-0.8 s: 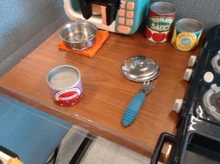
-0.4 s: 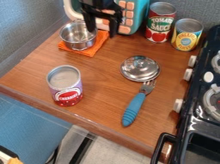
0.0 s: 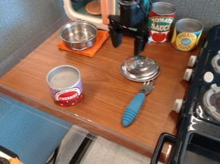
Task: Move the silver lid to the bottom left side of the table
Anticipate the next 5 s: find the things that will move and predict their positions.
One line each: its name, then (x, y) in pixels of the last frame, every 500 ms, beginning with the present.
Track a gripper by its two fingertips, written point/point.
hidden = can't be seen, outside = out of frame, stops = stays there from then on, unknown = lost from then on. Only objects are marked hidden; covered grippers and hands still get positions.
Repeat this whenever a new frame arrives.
silver lid: (140, 68) (141, 69) (142, 69) (146, 70) (147, 70) (145, 68) (142, 42) (91, 32) (43, 33) (28, 59) (33, 72)
blue-handled fork: (138, 102) (137, 102) (135, 101) (132, 97) (131, 94) stops
black robot gripper: (116, 47)/(137, 55) (126, 57)/(139, 61) (135, 66)/(142, 68) (132, 64)/(149, 71) (135, 63)/(150, 70) (138, 64)/(148, 68) (136, 40)/(143, 42) (85, 30)/(92, 29) (36, 33)/(42, 31) (22, 59)/(29, 56) (28, 71)/(35, 69)

